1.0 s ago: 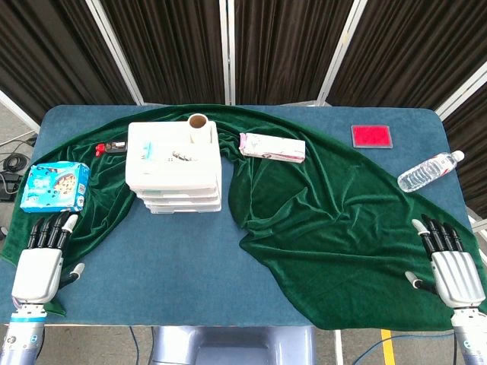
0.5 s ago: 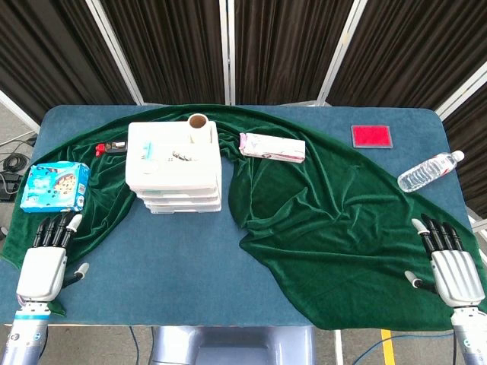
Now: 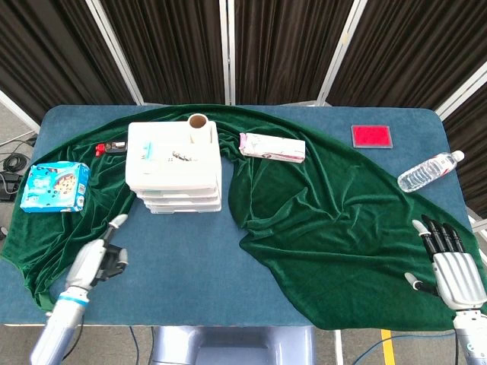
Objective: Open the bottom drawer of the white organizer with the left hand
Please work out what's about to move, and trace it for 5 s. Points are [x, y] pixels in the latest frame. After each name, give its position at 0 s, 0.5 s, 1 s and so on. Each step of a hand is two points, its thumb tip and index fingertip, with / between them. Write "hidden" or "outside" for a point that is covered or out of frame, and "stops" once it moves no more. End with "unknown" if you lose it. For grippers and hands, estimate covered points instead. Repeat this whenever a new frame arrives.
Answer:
left robot hand: [124, 251]/[125, 216] [170, 245]/[173, 217] [184, 239]/[184, 213] [189, 234]/[189, 211] [192, 232]/[190, 210] [196, 233]/[196, 211] [195, 237]/[198, 215] [193, 241]/[198, 218] [189, 245]/[197, 224] [185, 247]/[194, 225] [179, 241]/[188, 218]

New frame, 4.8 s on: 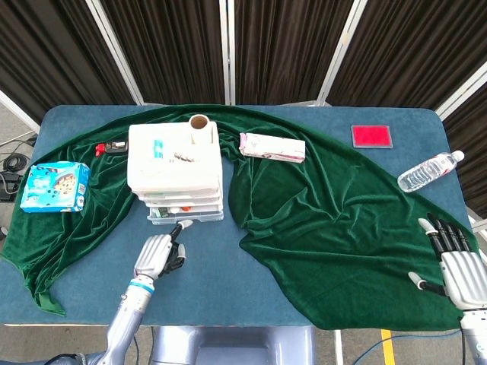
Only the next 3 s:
clear plastic bottom drawer: [186, 197] [186, 197] [186, 199] [186, 208] [187, 217] [187, 220] [186, 221]
left robot hand: [182, 245]/[192, 222] [176, 234]/[182, 211] [174, 234]/[181, 218] [173, 238]/[182, 229] [173, 245]/[183, 239] [173, 249]/[183, 244] [175, 252]/[180, 229]

